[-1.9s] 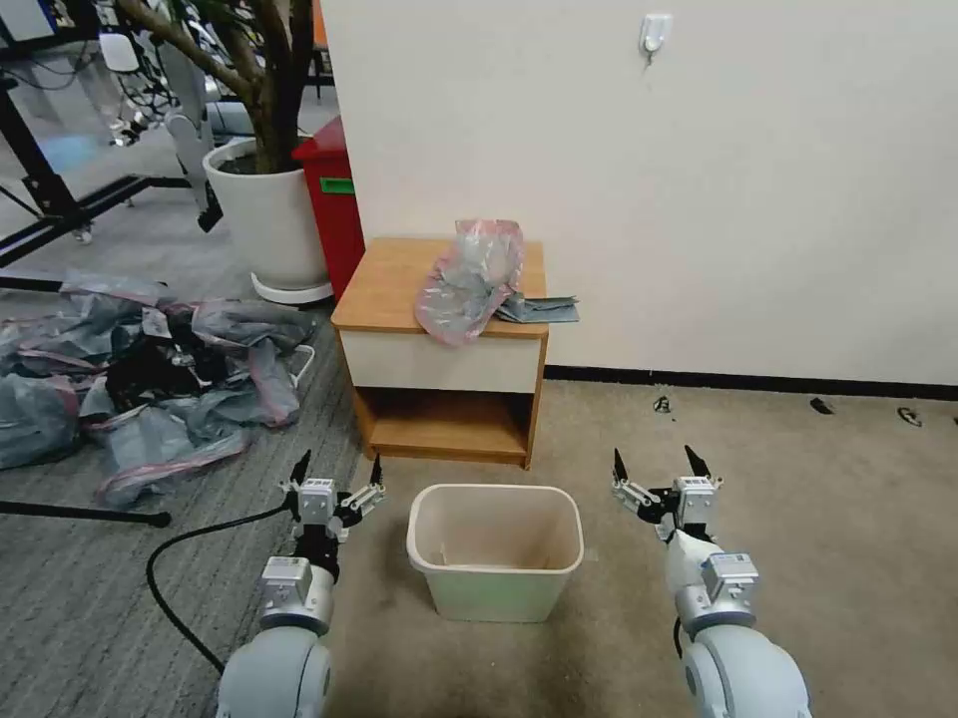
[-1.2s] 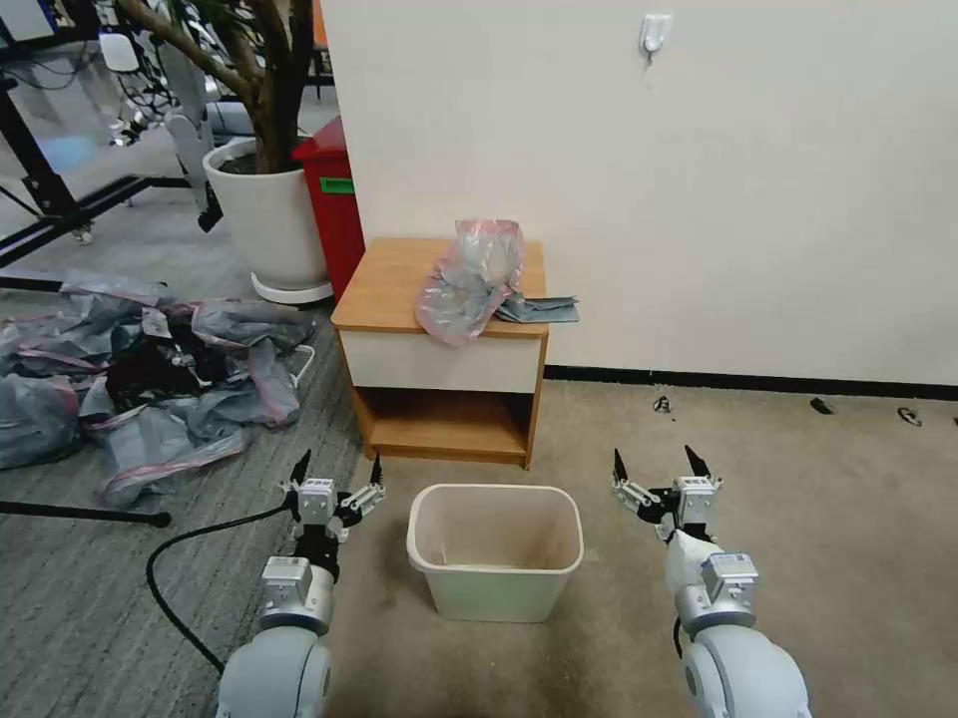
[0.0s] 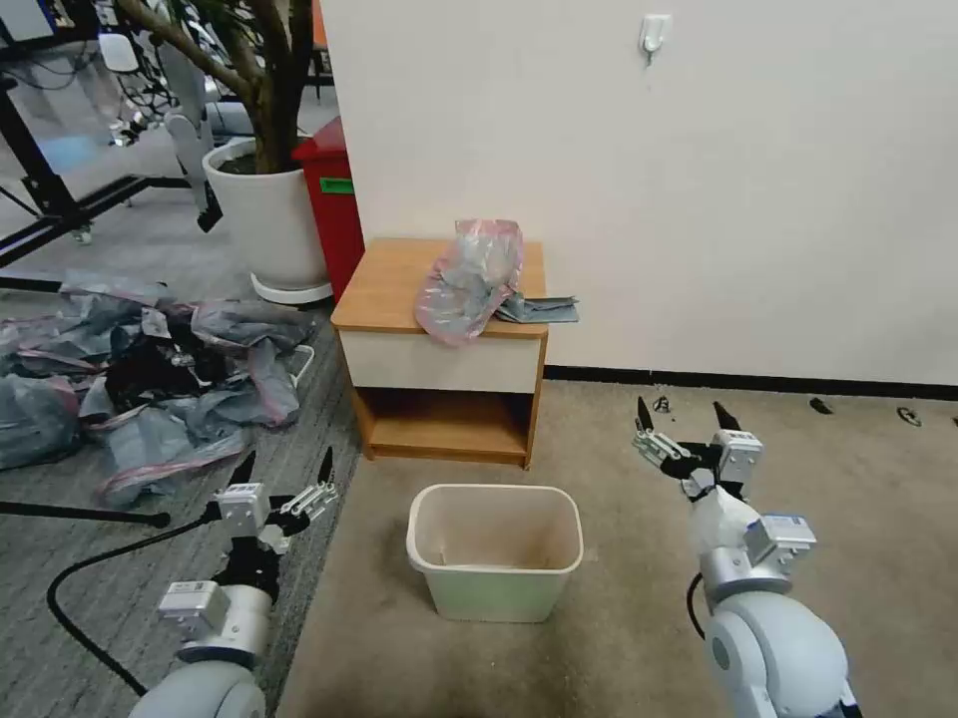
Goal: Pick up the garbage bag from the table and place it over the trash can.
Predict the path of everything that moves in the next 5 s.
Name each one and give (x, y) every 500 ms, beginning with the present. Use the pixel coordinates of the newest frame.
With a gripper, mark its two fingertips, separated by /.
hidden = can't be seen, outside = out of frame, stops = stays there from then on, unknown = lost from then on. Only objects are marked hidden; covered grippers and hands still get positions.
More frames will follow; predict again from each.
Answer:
gray garbage bag with pink trim: (481, 286) (481, 286) (481, 286) (481, 286) (481, 286) (481, 286) (484, 287) (477, 326) (439, 435) (401, 543) (411, 542)
robot's left gripper: (256, 456)/(331, 451) (258, 460)/(330, 456) (245, 472)/(316, 465) (238, 478)/(310, 470) (234, 481)/(306, 473) (233, 484)/(305, 475) (234, 487)/(306, 478) (233, 485)/(305, 476) (233, 487)/(304, 476) (242, 488)/(313, 478) (246, 485)/(316, 475)
robot's right gripper: (718, 406)/(643, 401) (632, 387)/(593, 353) (580, 342)/(569, 293) (568, 335)/(557, 287) (566, 324)/(556, 281) (559, 311)/(555, 294) (562, 305)/(562, 305) (578, 321)/(578, 321) (499, 466)/(499, 466) (490, 490)/(490, 489) (511, 508)/(505, 504)

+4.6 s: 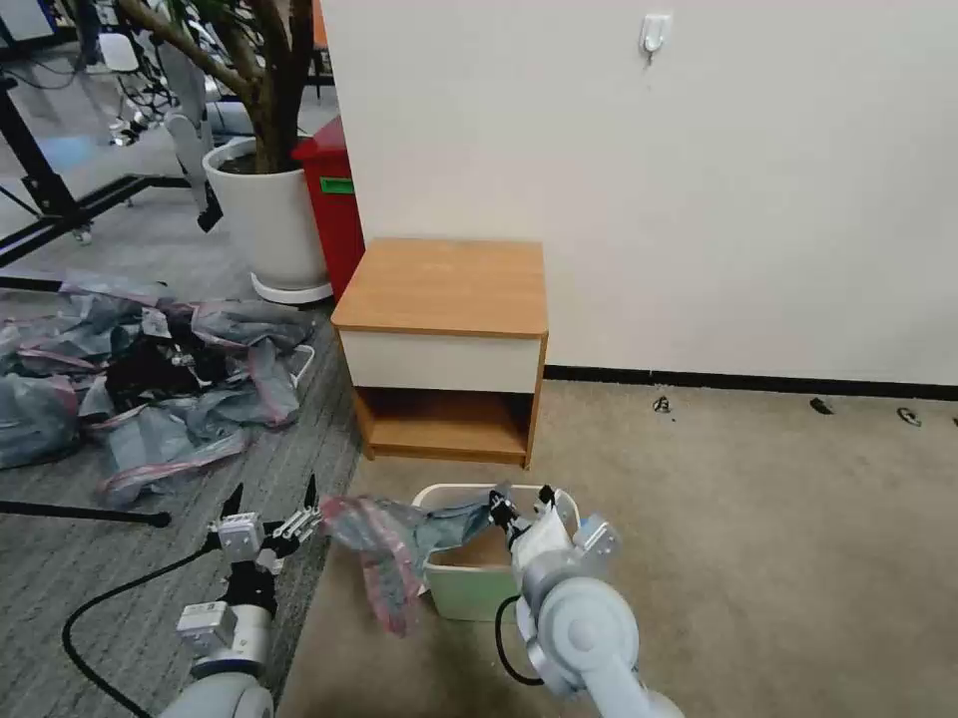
gray garbage bag with pink trim: (400, 549) (415, 540) (427, 532) (428, 531) (429, 530) (430, 529) (432, 527) (433, 525) (435, 523) (440, 518) (442, 516)
robot's left gripper: (243, 488)/(313, 479) (252, 484)/(321, 475) (283, 473)/(352, 471) (354, 497)/(411, 513) (367, 521)/(423, 528) (369, 523)/(425, 524) (371, 521)/(424, 518) (384, 520)/(429, 518) (395, 520)/(435, 516) (405, 524)/(436, 520) (416, 529)/(430, 527)
robot's right gripper: (496, 496)/(496, 496) (519, 514)/(506, 507) (570, 503)/(525, 486) (630, 464)/(572, 438) (640, 469)/(583, 441) (647, 471)/(590, 443) (648, 474)/(593, 446) (650, 475)/(598, 448) (650, 479)/(601, 453) (649, 482)/(603, 458) (655, 483)/(609, 458)

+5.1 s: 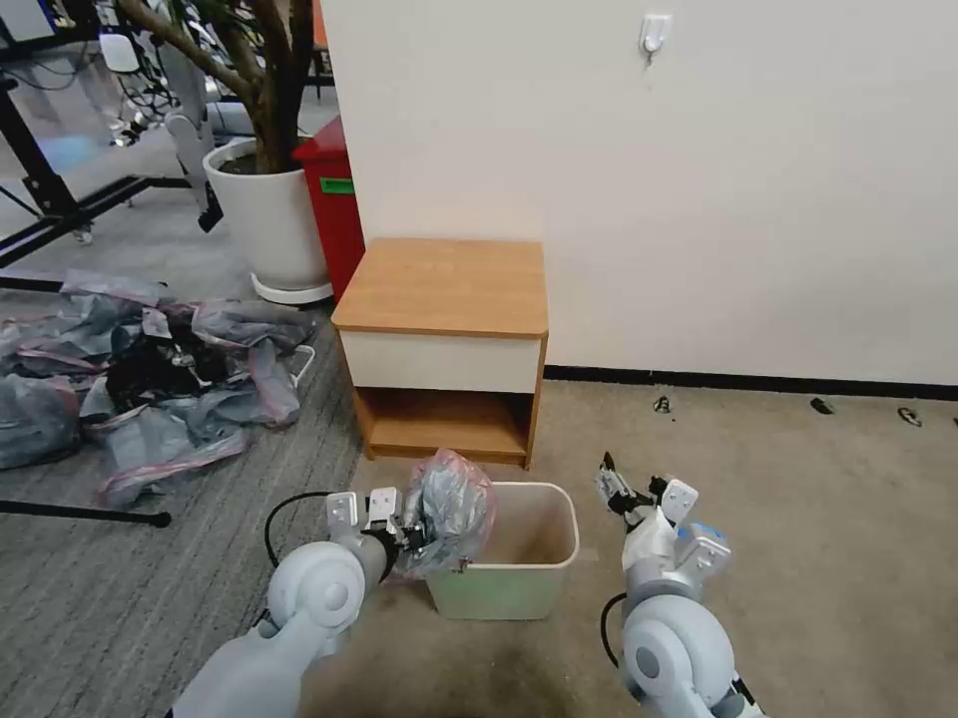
gray garbage bag with pink trim: (442, 516) (435, 512) (429, 511) (432, 510) (433, 510) (430, 513) (434, 514) (442, 507) (454, 489) (459, 485) (465, 480)
pale green trash can: (491, 547) (484, 539) (481, 531) (484, 530) (485, 530) (485, 530) (485, 530) (482, 529) (476, 524) (469, 508) (461, 492)
robot's left gripper: (418, 529)/(427, 528) (412, 518)/(414, 518) (409, 503)/(411, 503) (417, 500)/(419, 500) (419, 501)/(421, 501) (417, 504)/(419, 504) (420, 506)/(421, 506) (413, 509)/(415, 510) (407, 501)/(408, 501) (402, 486)/(404, 486) (395, 467)/(396, 467)
robot's right gripper: (655, 481)/(609, 456) (627, 435)/(570, 419) (509, 504)/(457, 495) (501, 499)/(451, 491) (485, 496)/(447, 491) (463, 496)/(454, 495) (458, 486)/(458, 486) (483, 457)/(482, 457) (523, 446)/(523, 446) (550, 455)/(550, 455) (560, 472)/(560, 472)

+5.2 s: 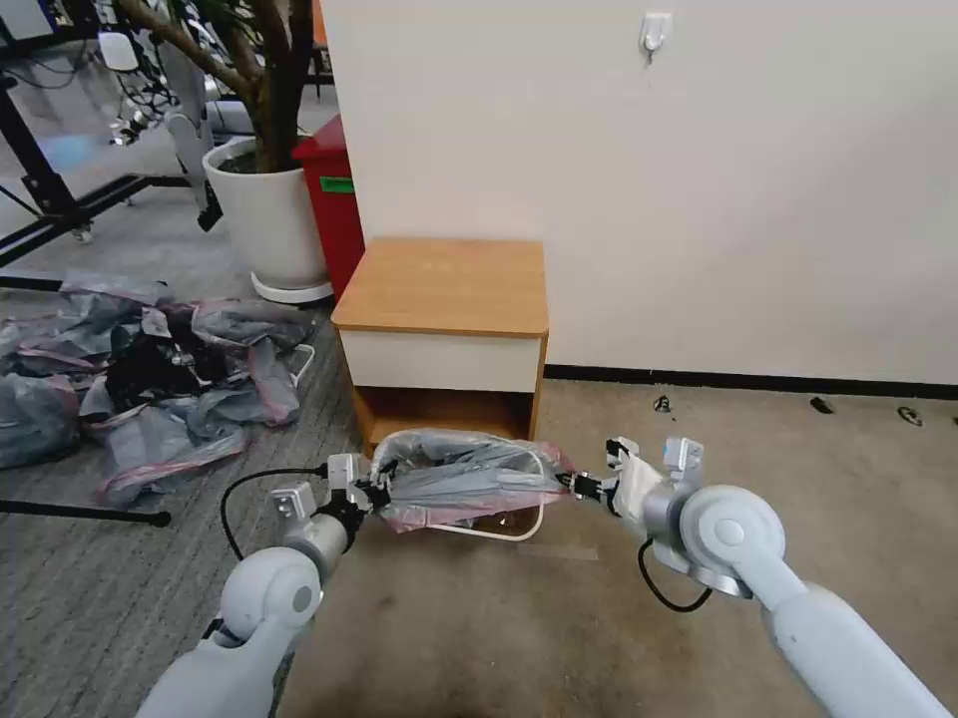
gray garbage bag with pink trim: (467, 479) (465, 469) (462, 464) (459, 455) (460, 451) (464, 452) (469, 452) (470, 455) (472, 452) stops
pale green trash can: (458, 486) (458, 471) (454, 464) (451, 455) (452, 450) (456, 450) (460, 450) stops
robot's right gripper: (559, 477)/(558, 477) (564, 477)/(556, 475) (594, 453)/(558, 440) (553, 479)/(514, 442) (517, 483)/(485, 438) (521, 478)/(488, 434) (524, 481)/(488, 439) (516, 480)/(482, 437) (508, 471)/(477, 432) (493, 455)/(479, 439) (485, 450)/(485, 450)

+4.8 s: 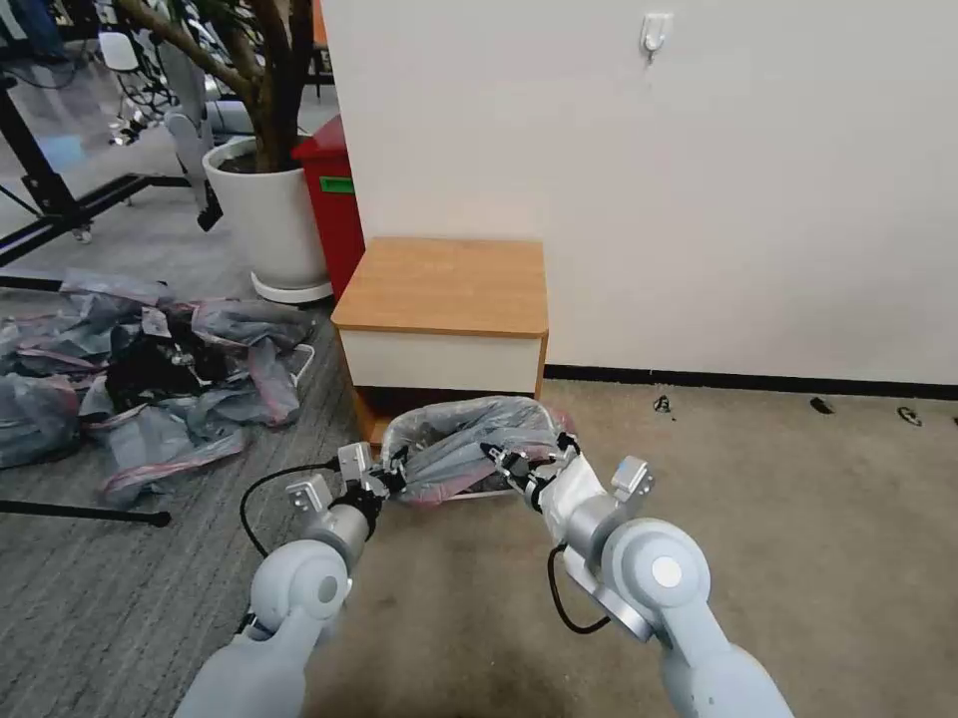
gray garbage bag with pink trim: (474, 447) (468, 444) (461, 441) (455, 439) (452, 439) (446, 439) (434, 441) (430, 446) stops
pale green trash can: (469, 449) (462, 444) (456, 438) (451, 435) (447, 435) (439, 437) (425, 440) (420, 443) stops
robot's left gripper: (405, 450)/(406, 450) (396, 445)/(397, 445) (390, 439)/(392, 438) (387, 442)/(388, 441) (384, 447)/(385, 446) (380, 446)/(381, 446) (361, 444)/(362, 444) (344, 443)/(345, 443) (346, 442)/(348, 442) (350, 440)/(351, 440) (354, 438)/(355, 438)
robot's right gripper: (486, 450)/(484, 448) (491, 453)/(491, 453) (498, 476)/(498, 476) (504, 483)/(504, 483) (519, 487)/(507, 475) (544, 497)/(509, 467) (551, 493)/(510, 464) (555, 473)/(514, 452) (543, 469)/(505, 447) (533, 463)/(506, 447) (517, 456)/(512, 453)

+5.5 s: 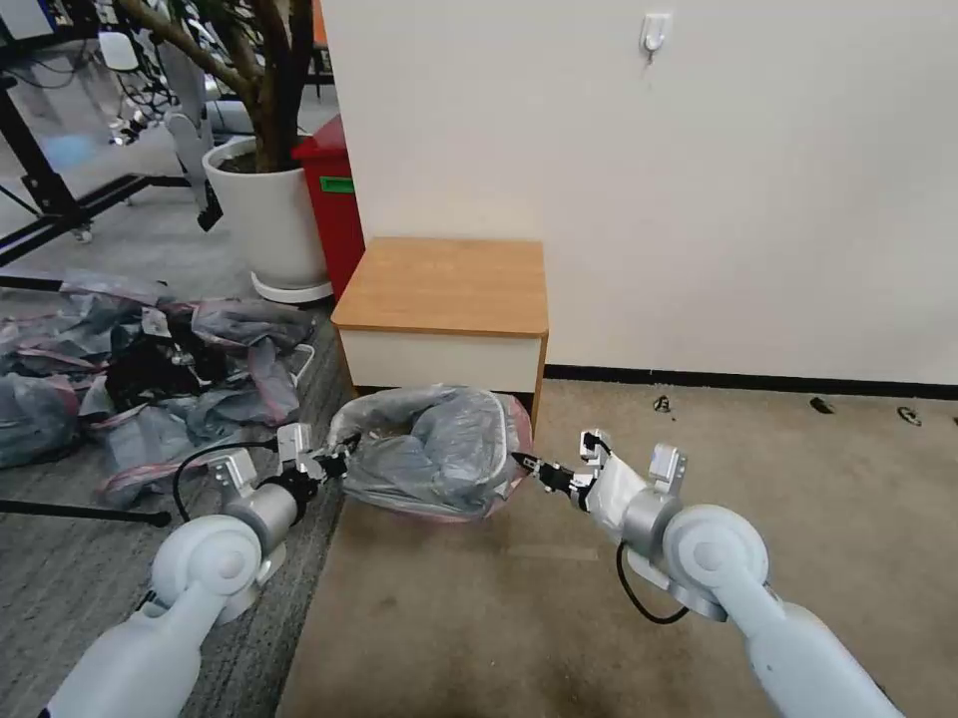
gray garbage bag with pink trim: (431, 452) (436, 455) (430, 456) (421, 457) (413, 458) (422, 464) (454, 480) (474, 490) (482, 494) (488, 496) (493, 498)
pale green trash can: (421, 447) (427, 450) (430, 453) (421, 454) (413, 455) (422, 463) (454, 481) (474, 493) (482, 497) (488, 499) (493, 501)
robot's left gripper: (358, 438)/(359, 437) (363, 439)/(364, 439) (368, 444)/(369, 444) (369, 447)/(371, 447) (351, 447)/(353, 447) (356, 444)/(358, 444) (391, 449)/(392, 449) (407, 458)/(409, 458) (415, 457)/(417, 457) (423, 459)/(425, 459) (426, 460)/(428, 460)
robot's right gripper: (517, 456)/(516, 456) (525, 471)/(524, 471) (525, 469)/(525, 469) (528, 480)/(528, 480) (588, 473)/(587, 473) (543, 407)/(543, 407) (476, 493)/(476, 493) (476, 479)/(476, 479) (475, 490)/(475, 490) (479, 494)/(479, 495) (483, 496)/(483, 497)

